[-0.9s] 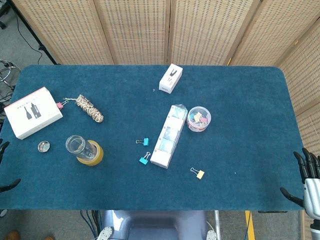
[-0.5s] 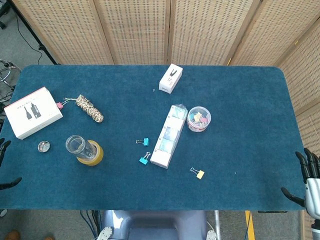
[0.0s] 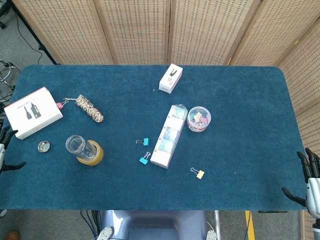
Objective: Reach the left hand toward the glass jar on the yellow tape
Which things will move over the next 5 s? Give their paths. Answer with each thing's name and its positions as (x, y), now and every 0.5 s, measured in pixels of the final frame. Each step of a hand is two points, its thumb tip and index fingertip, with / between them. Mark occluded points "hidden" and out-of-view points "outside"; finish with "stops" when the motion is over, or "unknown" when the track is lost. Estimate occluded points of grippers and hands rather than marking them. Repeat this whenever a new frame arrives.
small round metal strainer: (44, 146) (44, 146) (44, 146) (44, 146) (44, 146) (43, 144) (42, 135) (52, 129) (66, 136) (73, 141) (75, 143)
left robot hand: (26, 163)/(18, 131) (34, 153)/(31, 135) (38, 149)/(37, 138) (40, 146)/(40, 140) (40, 145)/(41, 142) (40, 144)/(41, 141) (39, 134)/(41, 133) (49, 128)/(52, 126) (63, 136)/(66, 134) (70, 140)/(73, 139) (72, 141)/(74, 140)
right robot hand: (282, 188)/(297, 152) (281, 188)/(295, 152) (281, 188)/(296, 152) (282, 187)/(298, 151) (283, 187)/(299, 151) (283, 187)/(300, 151) (284, 187)/(301, 151) stops

